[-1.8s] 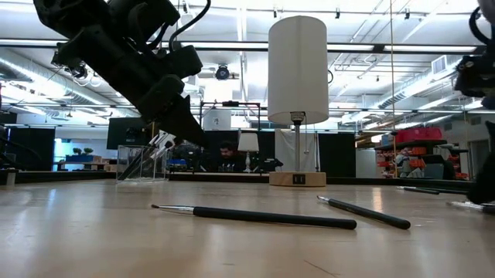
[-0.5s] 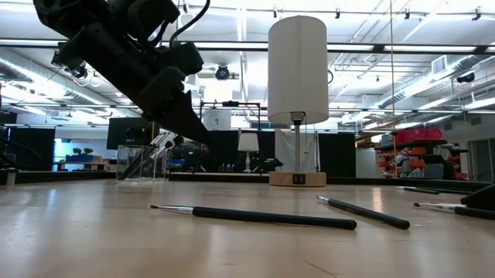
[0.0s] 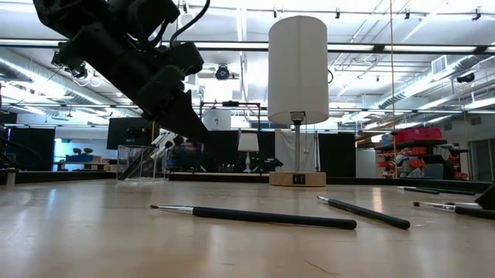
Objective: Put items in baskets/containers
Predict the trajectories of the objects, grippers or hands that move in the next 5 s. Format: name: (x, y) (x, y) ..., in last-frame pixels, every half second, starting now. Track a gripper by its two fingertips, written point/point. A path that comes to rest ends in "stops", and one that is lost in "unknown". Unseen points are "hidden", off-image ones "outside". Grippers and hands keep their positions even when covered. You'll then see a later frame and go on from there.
black makeup brush with silver ferrule: (483, 207) (455, 169) (391, 73) (365, 2) (370, 1) (358, 20) (297, 108) (295, 110) (295, 110) (299, 108) (294, 99)
robot's left gripper: (211, 143)/(212, 143) (216, 139)/(217, 138) (289, 102)/(290, 96) (338, 20)/outside outside outside (302, 114)/(303, 113) (299, 115)/(300, 114) (299, 115)/(300, 114) (308, 92)/(315, 83) (311, 79)/(312, 78)
robot's right gripper: (489, 210)/(489, 210) (434, 163)/(434, 163) (355, 60)/(355, 60) outside outside outside outside/(337, 12) (298, 67)/(301, 79) (291, 69)/(291, 70) (295, 66)/(295, 66) (300, 64)/(301, 64)

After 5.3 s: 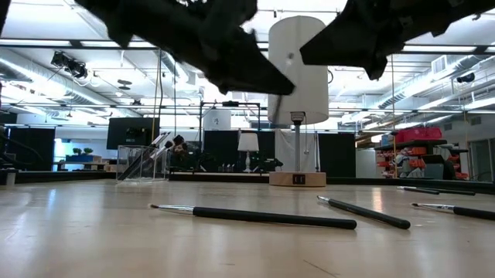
black makeup brush with silver ferrule: (282, 90) (216, 95) (161, 110) (152, 143) (146, 152) stops
thin black makeup brush: (418, 190) (418, 190) (418, 190) (418, 190) (418, 190) (418, 190) (418, 190) (418, 190) (417, 190) (411, 186) (383, 167)
robot's left gripper: (292, 88)/(292, 87) (197, 80)/(197, 80) (172, 98)/(173, 98) (168, 130)/(168, 130) (166, 149)/(168, 149) (166, 128)/(172, 128) (184, 77)/(185, 73) (189, 79)/(189, 75) (201, 89)/(201, 85) stops
robot's right gripper: (302, 53)/(304, 60) (312, 79)/(317, 89) (303, 94)/(310, 99) (294, 86)/(300, 94) (291, 75)/(297, 86) (295, 87)/(300, 97) (341, 136)/(345, 145) (397, 171)/(418, 173) (400, 188)/(418, 190) (394, 193)/(404, 193) (390, 194)/(390, 194)

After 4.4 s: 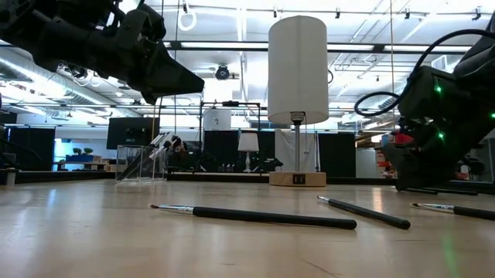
thin black makeup brush: (416, 190) (388, 171) (361, 151) (336, 126) (321, 74) (299, 37) (247, 57) (196, 77) (154, 99) (150, 128) (147, 152)
robot's left gripper: (203, 89)/(203, 85) (203, 87)/(204, 83) (203, 84)/(202, 79) (218, 112)/(218, 103) (279, 65)/(282, 43) (285, 25)/(288, 5) (286, 3)/(286, 1) (229, 46)/(229, 46) (156, 74)/(157, 74) (154, 118)/(155, 118) (159, 137)/(160, 137)
robot's right gripper: (396, 191)/(408, 192) (391, 194)/(392, 193) (362, 189)/(362, 189) (317, 108)/(317, 108) (292, 27)/(292, 27) (296, 22)/(296, 23) (296, 23)/(296, 25) (297, 92)/(299, 101) (292, 98)/(296, 106) stops

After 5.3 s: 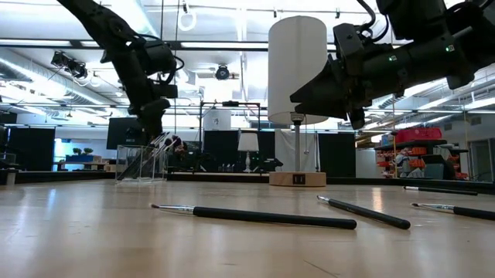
thin black makeup brush: (440, 191) (440, 191) (440, 191) (449, 191) (461, 191) (459, 191) (458, 191) (453, 191) (439, 191) (413, 192) (382, 181)
robot's left gripper: (159, 139)/(161, 140) (161, 113)/(166, 115) (196, 64)/(197, 58) (205, 52)/(204, 43) stops
robot's right gripper: (290, 100)/(295, 109) (296, 118)/(301, 126) (377, 176)/(387, 177) (408, 190)/(429, 187) (409, 190)/(423, 187) (439, 179)/(454, 173) (434, 187)/(444, 185) (435, 195)/(450, 192) (421, 195)/(425, 195) (394, 192)/(395, 192) (347, 179)/(347, 179)

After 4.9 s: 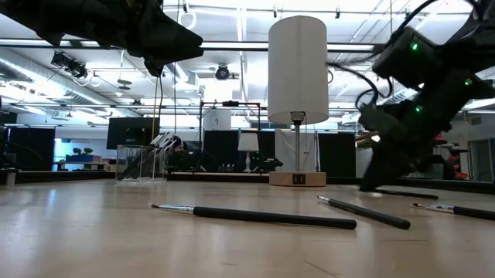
thin black makeup brush: (397, 193) (321, 135) (299, 91) (295, 76) (294, 76) (293, 83) (188, 75) (150, 86) (157, 120) (150, 146) (145, 154)
robot's left gripper: (203, 52)/(202, 43) (200, 88)/(199, 78) (250, 96)/(251, 78) (269, 53)/(270, 32) (282, 48)/(282, 36) (282, 44)/(282, 43) (207, 62)/(207, 62) (161, 70)/(161, 70) (165, 104)/(166, 104) (164, 135)/(165, 135) (165, 137)/(167, 137)
robot's right gripper: (362, 189)/(362, 189) (310, 140)/(310, 140) (285, 75)/(285, 75) (280, 59)/(280, 59) (280, 56)/(280, 56) (281, 66)/(281, 68) (283, 99)/(286, 107) (279, 101)/(282, 108) stops

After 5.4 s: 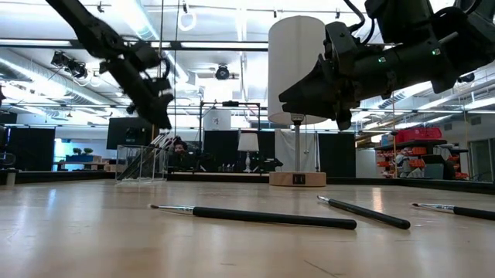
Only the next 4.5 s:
black makeup brush with brown bristles: (466, 212) (466, 212) (466, 212) (466, 212) (464, 211) (455, 210) (421, 189) (360, 120) (292, 16) hidden
robot's left gripper: (164, 129)/(170, 129) (177, 73)/(180, 71) (189, 74)/(189, 70) (203, 98)/(203, 97) (207, 104)/(208, 103) (208, 102)/(209, 100) (209, 100)/(210, 98) (211, 123)/(211, 121) (257, 92)/(253, 83) (275, 15)/outside
robot's right gripper: (279, 99)/(282, 108) (285, 117)/(290, 128) (301, 114)/(305, 126) (470, 125)/(448, 143) (478, 239)/(469, 230) (435, 229)/(435, 228) (415, 209)/(415, 209) (329, 133)/(329, 133) (257, 9)/(257, 10) outside

